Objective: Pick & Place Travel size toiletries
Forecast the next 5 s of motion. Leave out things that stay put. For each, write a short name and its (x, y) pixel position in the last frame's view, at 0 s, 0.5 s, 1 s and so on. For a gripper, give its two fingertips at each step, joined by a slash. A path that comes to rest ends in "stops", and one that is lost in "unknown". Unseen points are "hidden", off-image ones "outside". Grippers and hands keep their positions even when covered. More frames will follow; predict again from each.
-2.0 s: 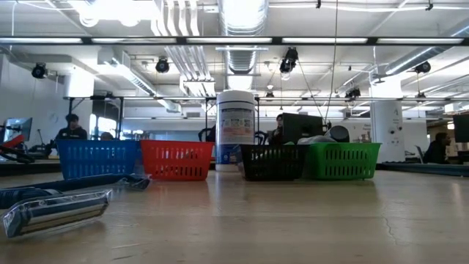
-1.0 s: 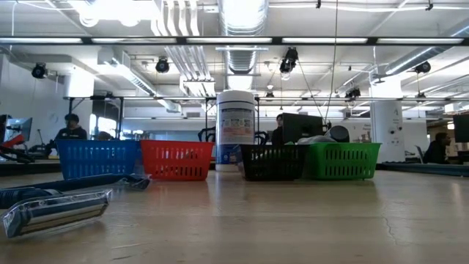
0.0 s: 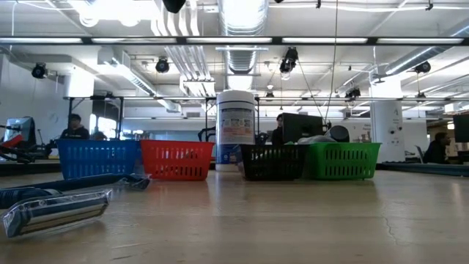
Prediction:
robot's left gripper: outside outside (195, 42)/(204, 26) (144, 56)/(144, 36) (115, 68)/(108, 48) (89, 72)/(67, 40) outside outside outside outside outside
robot's right gripper: outside outside (236, 23)/(245, 33) (254, 116)/(265, 120) (255, 140)/(268, 145) (249, 115)/(269, 124) (257, 77)/(278, 94) (268, 60)/(290, 82) (274, 63)/(292, 81) (278, 60)/(293, 76) outside

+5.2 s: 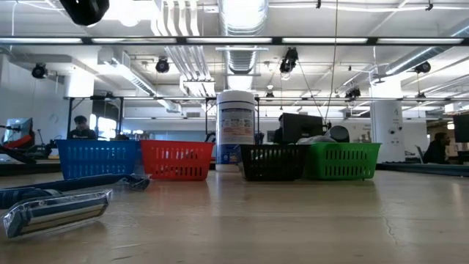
robot's left gripper: outside outside outside outside (116, 70)/(117, 68) (120, 120)/(122, 119) (112, 148)/(119, 145) (130, 110)/(140, 102) (116, 102)/(113, 91) (98, 166)/(92, 164) (103, 188)/(99, 194)
robot's right gripper: outside outside outside outside outside/(238, 20) (230, 1)/(258, 34) outside/(266, 31) outside/(276, 29) outside/(286, 32) outside/(288, 30) outside/(290, 31)

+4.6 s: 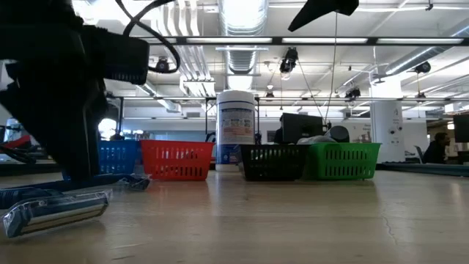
blue disposable razor: (88, 183) (88, 183) (105, 144) (121, 105) hidden hidden hidden hidden hidden hidden hidden
blue disposable razor: (50, 210) (50, 210) (50, 210) (50, 210) (50, 210) (50, 210) (50, 210) (50, 210) (50, 210) (54, 204) (78, 178)
robot's left gripper: (95, 175)/(86, 175) (113, 184)/(111, 189) (133, 133)/(134, 132) (140, 77)/(142, 76) (110, 142)/(113, 141) (109, 148)/(116, 146) (133, 109)/(140, 102) (55, 82)/outside (53, 175)/outside (22, 216)/outside (44, 158)/(38, 157)
robot's right gripper: outside/(289, 30) outside/(290, 31) outside/(290, 31) (260, 6)/(289, 32) (265, 13)/(295, 38) (265, 14)/(296, 38) (269, 16)/(299, 40) (295, 18)/(324, 41) (305, 7)/(333, 35) (310, 11)/(336, 36) (317, 12)/(343, 36)

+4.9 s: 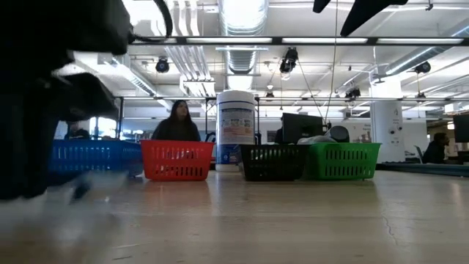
blue disposable razor: (73, 183) (97, 157) (116, 136) hidden hidden hidden hidden hidden hidden hidden hidden
robot's left gripper: (21, 194)/(11, 195) (115, 74)/(117, 72) (118, 140)/(121, 139) (114, 144)/(121, 141) (119, 126)/(130, 122) (154, 48)/(158, 38) (166, 12)/outside (140, 2)/outside (122, 15)/(116, 1) (100, 12)/outside (73, 34)/(65, 21)
robot's right gripper: (316, 14)/(342, 37) (316, 11)/(342, 34) (309, 16)/(339, 37) (307, 18)/(339, 38) (310, 18)/(341, 38) outside/(352, 23) outside/(335, 26) outside/(350, 23) outside/(359, 21) outside/(363, 43) outside/(363, 43)

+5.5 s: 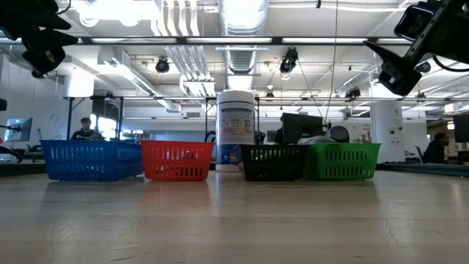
robot's right gripper: outside/(363, 42) outside/(373, 9) outside outside outside/(397, 39) (466, 13)/(395, 45) stops

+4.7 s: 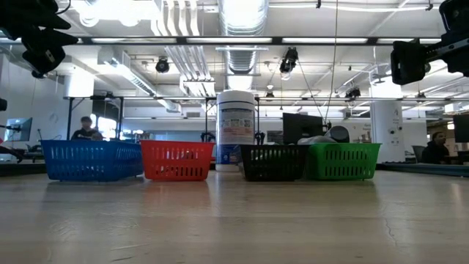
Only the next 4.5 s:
robot's left gripper: (77, 45)/(71, 32) (77, 45)/(71, 32) (77, 45)/(71, 32) (72, 76)/(65, 65) (101, 73)/(91, 63) (108, 58)/(98, 49) stops

